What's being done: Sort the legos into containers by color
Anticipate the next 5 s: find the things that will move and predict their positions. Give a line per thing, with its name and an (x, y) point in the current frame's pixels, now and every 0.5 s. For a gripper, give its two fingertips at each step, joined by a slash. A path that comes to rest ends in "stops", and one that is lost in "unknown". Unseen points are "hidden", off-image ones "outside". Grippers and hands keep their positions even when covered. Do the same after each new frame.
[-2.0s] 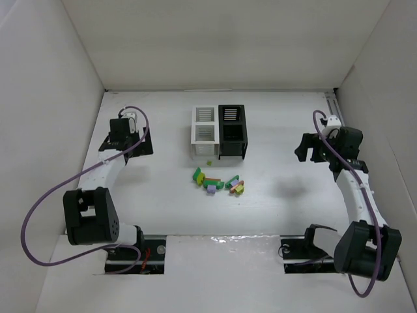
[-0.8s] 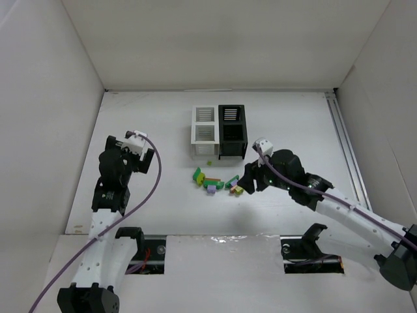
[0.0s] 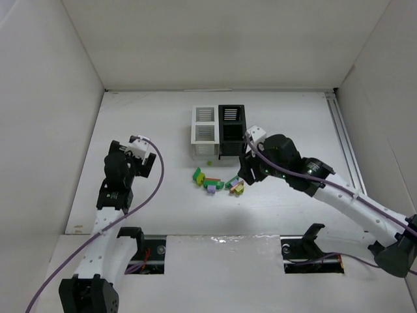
lime green lego brick: (239, 189) (239, 189) (239, 189) (239, 189) (239, 189) (239, 189) (239, 190) (238, 190) (236, 191) (232, 189) (219, 158)
orange-brown lego plate: (237, 186) (237, 186) (237, 186) (237, 186) (237, 186) (237, 186) (236, 187) (235, 187) (233, 189) (229, 186) (218, 154)
robot's left gripper: (120, 150)/(145, 159) (123, 149)/(148, 158) (127, 150)/(150, 159) (126, 150)/(150, 158) (126, 150)/(150, 158) (126, 149)/(150, 158) (126, 148)/(150, 157) (125, 148)/(149, 156) (125, 148)/(149, 156) (125, 147)/(148, 155) (127, 126)/(154, 135)
robot's right gripper: (238, 172)/(249, 165) (255, 191)/(261, 176) (265, 186)/(262, 179) (251, 183)/(247, 177) (248, 183)/(244, 179) (245, 183)/(242, 179) (243, 184)/(240, 180) (243, 186)/(240, 183) (241, 188)/(238, 185) (237, 189)/(236, 187) (225, 150)/(226, 147)

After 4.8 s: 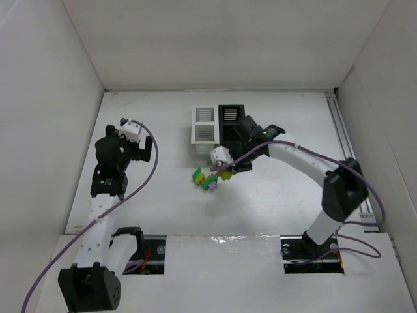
lime green lego brick: (226, 175) (206, 129) (208, 124) (209, 119) (204, 120) (202, 121) (201, 123) (198, 119) (195, 100) hidden hidden
orange-brown lego plate: (223, 171) (209, 125) (212, 120) (213, 116) (208, 117) (205, 119) (209, 117) (222, 117) (242, 123) (241, 134) (238, 144)
light purple lego brick: hidden (213, 121) (216, 117) (218, 114) (212, 115) (209, 117) (213, 115) (227, 115) (246, 119) (247, 132) (244, 140)
green lego plate: hidden (213, 117) (218, 113) (220, 110) (215, 112) (211, 114) (215, 112) (229, 111) (249, 115) (248, 128) (244, 137)
robot's left gripper: (123, 134)/(149, 142) (156, 128)/(175, 135) (178, 122)/(193, 129) (186, 118)/(200, 124) (195, 120)/(207, 126) (197, 119)/(205, 123) (200, 119)/(204, 121) (192, 127)/(196, 129) (193, 98)/(199, 98) (200, 107)/(206, 107) (199, 108)/(210, 110)
robot's right gripper: (231, 174)/(231, 171) (211, 133)/(213, 131) (216, 124)/(219, 123) (212, 127)/(215, 126) (207, 127)/(210, 126) (203, 130)/(205, 129) (206, 127)/(209, 126) (230, 117)/(233, 117) (243, 132)/(246, 131) (242, 144)/(244, 142) (240, 147)/(242, 145)

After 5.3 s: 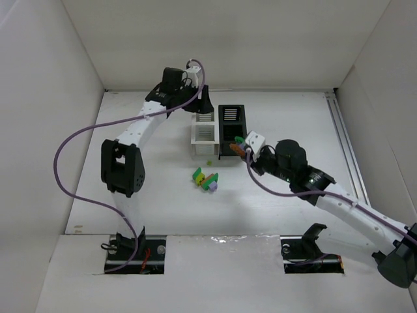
orange-brown lego plate: (237, 150) (239, 163) (231, 169) (223, 172) (220, 173) (221, 173) (222, 173) (224, 175) (228, 185) (230, 164) (229, 114)
light purple lego brick: (242, 145) (243, 158) (234, 165) (225, 169) (223, 171) (223, 169) (224, 167) (225, 164) (222, 151) (202, 132) (188, 119)
green lego plate: (242, 142) (242, 153) (232, 160) (223, 164) (221, 165) (222, 164) (223, 162) (224, 159) (220, 146) (198, 128) (185, 116)
robot's left gripper: (201, 106)/(213, 109) (209, 127)/(213, 139) (221, 144)/(222, 158) (220, 148)/(223, 164) (221, 150)/(225, 166) (221, 156)/(224, 171) (222, 158)/(225, 169) (225, 160)/(226, 165) (223, 149)/(225, 153) (197, 126)/(202, 130) (183, 118)/(189, 121)
robot's right gripper: (241, 156)/(243, 154) (245, 162)/(245, 160) (231, 178)/(230, 176) (229, 169)/(228, 167) (229, 169)/(228, 166) (229, 168)/(228, 166) (229, 168)/(229, 166) (232, 172)/(232, 170) (236, 188)/(236, 185) (235, 173)/(236, 171) (230, 119)/(231, 117)

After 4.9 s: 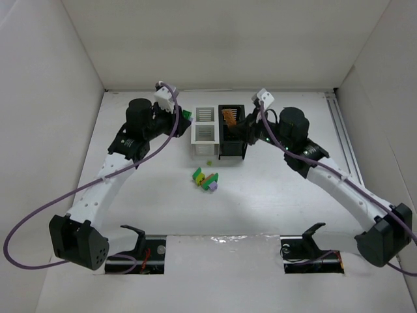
orange-brown lego plate: (229, 118) (229, 101) (228, 103) (231, 106) hidden hidden hidden hidden hidden hidden hidden
light purple lego brick: (190, 120) (185, 118) (183, 115) (185, 115) (189, 117) (204, 130) (206, 137) (205, 141) stops
green lego plate: (186, 116) (182, 114) (180, 111) (182, 111) (185, 113) (200, 126) (201, 134) (201, 137) stops
robot's left gripper: (184, 118)/(190, 121) (179, 117)/(185, 119) (177, 115)/(183, 116) (178, 114)/(185, 116) (182, 114)/(188, 116) (202, 127)/(203, 129) (204, 136)/(204, 140) stops
robot's right gripper: (230, 126)/(232, 124) (228, 109)/(230, 108) (230, 111)/(231, 110) (232, 114)/(235, 112) (230, 116)/(236, 111) (220, 145)/(218, 134) (216, 146)/(213, 137) (210, 147)/(207, 138) (206, 145)/(204, 137) stops

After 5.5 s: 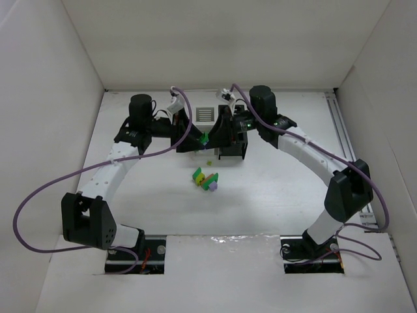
light purple lego brick: (207, 144) (205, 147) (205, 148) (215, 149) (237, 137) (241, 133) (239, 124) hidden (231, 140) stops
green lego plate: (202, 140) (201, 143) (201, 144) (195, 135) (191, 124) (190, 123) (194, 116) (200, 118) (206, 126) (208, 136) (208, 140)
robot's left gripper: (205, 137)/(205, 146) (205, 138)/(204, 147) (203, 140)/(203, 145) (198, 132)/(198, 137) (193, 120)/(195, 125) (188, 119)/(192, 123) (194, 110)/(198, 114) (199, 113)/(202, 117) (209, 123)/(212, 128) (206, 117)/(214, 131) (169, 77)/(192, 90)
robot's right gripper: (205, 146)/(204, 142) (204, 148)/(204, 143) (205, 148)/(205, 143) (214, 150)/(214, 145) (236, 141)/(238, 136) (243, 133)/(246, 128) (237, 126)/(240, 121) (231, 129)/(238, 118) (237, 125)/(248, 109) (240, 128)/(250, 111) (227, 161)/(233, 144)

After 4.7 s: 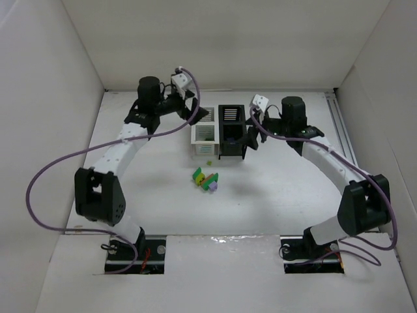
robot's left gripper: (196, 95)/(209, 112) (163, 99)/(186, 109) (151, 115)/(176, 122) (147, 130)/(172, 137) (141, 134)/(167, 139) (139, 137)/(165, 143) stops
robot's right gripper: (237, 140)/(243, 124) (227, 152)/(238, 134) (224, 161)/(236, 143) (214, 179)/(227, 163) (193, 183)/(209, 171) (199, 186)/(214, 174) (220, 198)/(229, 183) (222, 191)/(226, 172) (221, 193)/(219, 174) (217, 194)/(215, 180) (212, 189)/(211, 182)

